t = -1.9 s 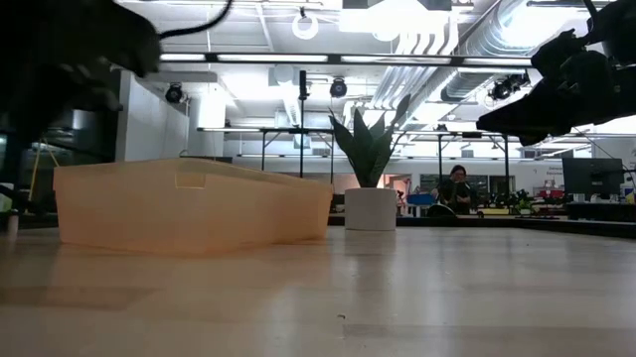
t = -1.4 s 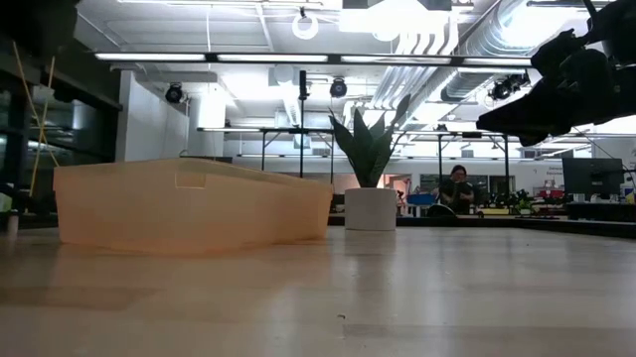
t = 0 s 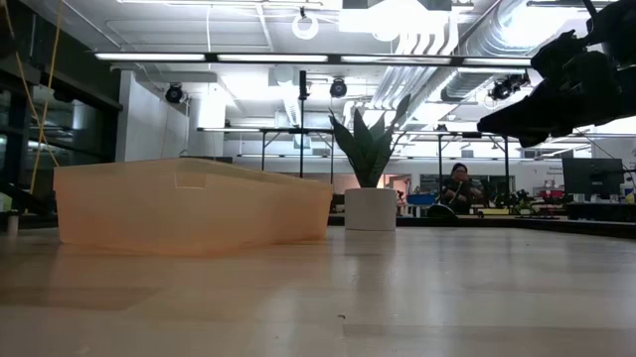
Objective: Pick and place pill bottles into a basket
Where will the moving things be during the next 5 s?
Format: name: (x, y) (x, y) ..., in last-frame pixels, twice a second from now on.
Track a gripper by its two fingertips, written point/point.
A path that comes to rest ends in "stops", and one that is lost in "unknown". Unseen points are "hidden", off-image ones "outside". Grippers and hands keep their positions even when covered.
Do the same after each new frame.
translucent yellow pill bottle: hidden hidden hidden hidden hidden hidden hidden (142, 129) (130, 140) (124, 168) (119, 183)
robot's left gripper: outside outside outside outside outside outside outside (116, 120)/(111, 107) (127, 136)/(120, 123) (123, 161)/(115, 151) (114, 176)/(106, 167)
robot's right gripper: (481, 125)/(478, 128) (482, 125)/(478, 128) (482, 128)/(479, 130) (482, 128)/(479, 130) (482, 128)/(479, 130) (482, 128)/(479, 130) (483, 129)/(479, 132) (485, 136)/(481, 139) (485, 138)/(482, 140) stops

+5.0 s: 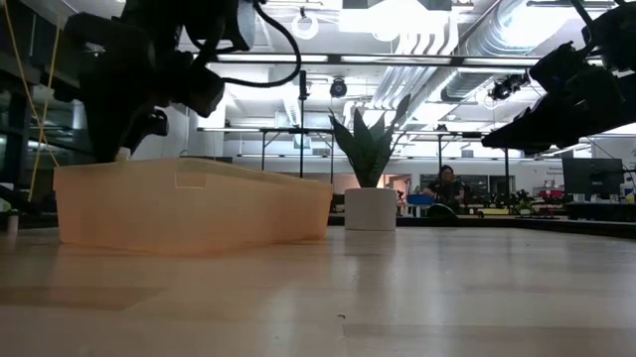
white pill bottle: hidden hidden hidden hidden hidden hidden hidden hidden (98, 76) (181, 142) hidden
robot's left gripper: (114, 176)/(106, 167) (119, 178)/(107, 166) (146, 123)/(126, 98) outside outside (5, 156)/outside outside outside (160, 96)/(107, 85) (207, 149)/(181, 147) (199, 205)/(180, 207)

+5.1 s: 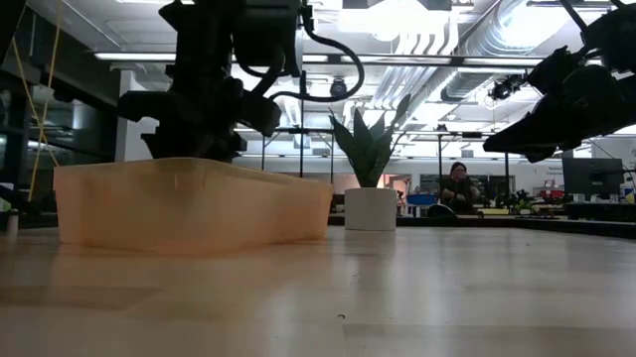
robot's left gripper: (202, 206)/(181, 208) (211, 195)/(187, 195) (271, 110)/(260, 103) (195, 87)/(191, 82) (149, 74)/(147, 72) (147, 74)/(145, 72) (142, 71)/(139, 69) (146, 75)/(135, 67) stops
robot's right gripper: (489, 147)/(485, 150) (487, 147)/(485, 150) (487, 147)/(485, 150) (487, 147)/(484, 150) (483, 121)/(479, 125) (491, 90)/(486, 96) (498, 84)/(493, 89) stops

